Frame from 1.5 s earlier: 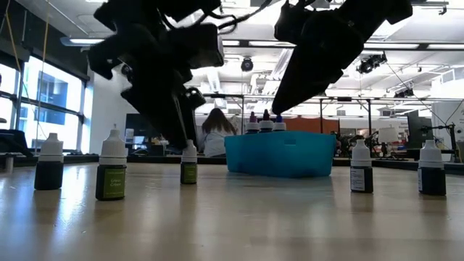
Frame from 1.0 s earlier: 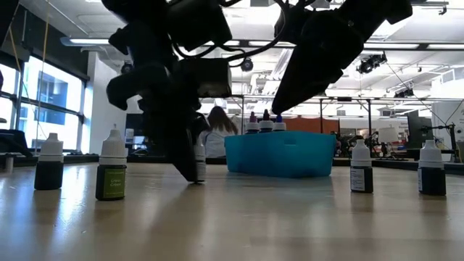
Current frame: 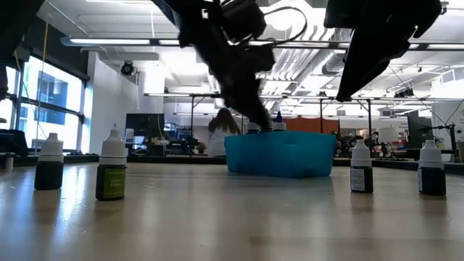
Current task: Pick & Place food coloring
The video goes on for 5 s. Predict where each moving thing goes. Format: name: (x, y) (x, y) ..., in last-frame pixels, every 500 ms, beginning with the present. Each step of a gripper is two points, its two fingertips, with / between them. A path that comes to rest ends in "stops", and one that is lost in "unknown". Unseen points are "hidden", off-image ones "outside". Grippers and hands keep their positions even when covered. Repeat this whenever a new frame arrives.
white-label food coloring bottle: (361, 167) (361, 167) (361, 167) (361, 167) (358, 166) (353, 165) (328, 133) (299, 86) hidden hidden hidden
robot's left gripper: (265, 126)/(267, 125) (264, 146)/(265, 145) (266, 128)/(268, 124) (243, 65)/(241, 55) (197, 37)/(193, 30) (187, 80)/(182, 78) (200, 89)/(195, 86) (205, 81)/(200, 77) (204, 83)/(200, 77) (191, 71)/(178, 62) (160, 90)/(130, 76)
robot's right gripper: (341, 95)/(338, 99) (339, 94)/(336, 98) (336, 93)/(334, 96) (361, 103)/(349, 114) (366, 139)/(342, 145) (355, 162)/(340, 164) (326, 132)/(321, 135) (298, 112)/(299, 112) (300, 143)/(300, 143) stops

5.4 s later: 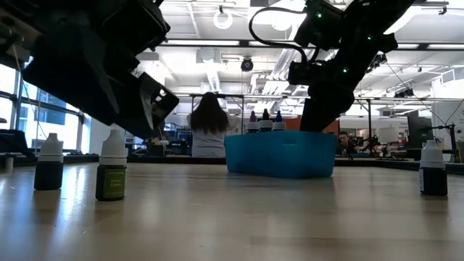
green-label food coloring bottle: (112, 166) (144, 144) (177, 123) (220, 113) (278, 120) hidden hidden hidden hidden hidden hidden
dark food coloring bottle with white cap: (49, 162) (49, 162) (49, 162) (49, 162) (49, 162) (49, 162) (49, 162) (49, 162) (49, 162) (62, 153) (126, 109)
robot's left gripper: (145, 135)/(113, 121) (135, 151)/(95, 142) (142, 163)/(120, 163) (261, 63)/(258, 60) (292, 108)/(293, 107) (291, 118)/(294, 117) (261, 86)/(262, 80) (185, 53)/(181, 41) (101, 97)/(84, 86) (79, 136)/(54, 126) (71, 180)/(52, 181)
robot's right gripper: (299, 143)/(300, 142) (299, 143)/(300, 142) (299, 142)/(299, 142) (304, 89)/(304, 93) (336, 110)/(334, 112) (338, 113)/(336, 114) (336, 111)/(335, 114) (336, 111)/(334, 113) (332, 108)/(331, 111) (330, 106)/(329, 109) (329, 105)/(328, 108)

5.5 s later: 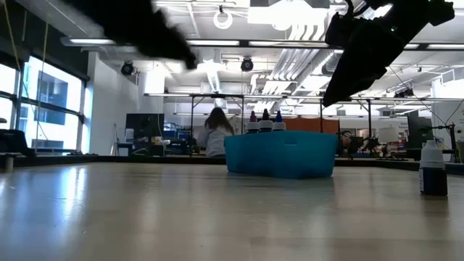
dark food coloring bottle with white cap: (189, 64) hidden (215, 171) (219, 172) stops
blue-label food coloring bottle: (432, 168) (432, 168) (432, 168) (432, 168) (432, 168) (432, 168) (413, 165) hidden hidden hidden hidden
robot's left gripper: (197, 64)/(195, 61) (276, 86)/(279, 81) (290, 116)/(294, 113) (255, 50)/(256, 42) (237, 1)/outside (227, 11)/(229, 6) (221, 18)/(223, 12) (221, 17)/(223, 12) (219, 19)/(221, 14) (175, 25)/(176, 21) (167, 29)/(164, 20)
robot's right gripper: (324, 101)/(323, 104) (323, 100)/(322, 103) (323, 100)/(322, 103) (377, 77)/(357, 85) (441, 100)/(405, 109) (447, 180)/(405, 178) (400, 189)/(388, 187) (294, 101)/(294, 101) (293, 138)/(292, 137) (306, 72)/(291, 78) outside

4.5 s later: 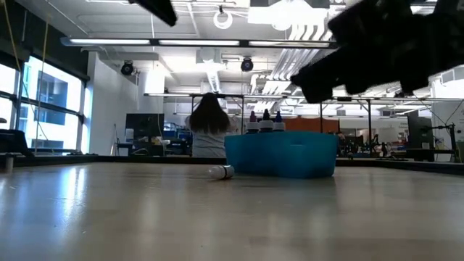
small dark food coloring bottle: hidden hidden hidden hidden hidden (373, 72) (283, 112) hidden hidden hidden hidden
robot's left gripper: (175, 25)/(176, 21) (167, 29)/(164, 20) (165, 44)/(163, 35) (168, 35)/(165, 26) (171, 25)/(169, 14) (173, 19)/(171, 7) (181, 43)/(181, 33) (183, 39)/(183, 29) (202, 58)/(204, 50) (236, 131)/(243, 128) (226, 171)/(235, 171)
robot's right gripper: (306, 72)/(291, 78) outside outside outside outside (334, 45)/(317, 52) (276, 115)/(272, 114) (290, 137)/(286, 136) (289, 130)/(284, 128) (306, 100)/(298, 102) (318, 108)/(309, 110)

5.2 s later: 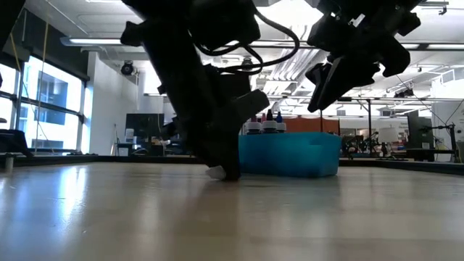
dark food coloring bottle with white cap: (220, 172) (254, 152) (288, 132) hidden hidden hidden hidden hidden hidden hidden hidden
robot's left gripper: (225, 185)/(234, 186) (271, 130)/(278, 129) (300, 116)/(307, 114) (295, 112)/(308, 103) (195, 61)/(200, 60) outside outside outside outside outside outside
robot's right gripper: (318, 108)/(309, 110) (320, 93)/(313, 94) (342, 71)/(335, 73) (345, 73)/(338, 75) (345, 73)/(339, 76) (345, 73)/(338, 76) (343, 71)/(337, 74) stops

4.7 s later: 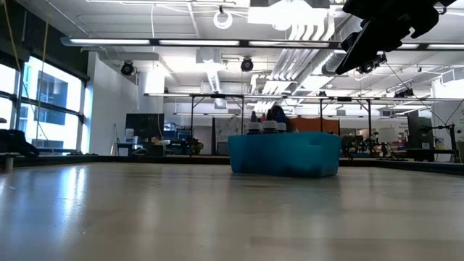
robot's left gripper: outside outside outside (231, 125)/(237, 120) (272, 95)/(277, 90) (278, 118)/(283, 114) (285, 110)/(295, 102) (234, 57)/(240, 52) (146, 15)/(149, 10) (117, 73)/(115, 64) (110, 112)/(107, 105)
robot's right gripper: (344, 68)/(337, 72) (344, 68)/(337, 72) (343, 68)/(336, 71) (336, 60)/(329, 64) (337, 62)/(331, 66) (337, 62)/(331, 66) (339, 64)/(332, 68) (366, 55)/(359, 61) (393, 10)/(383, 21) stops

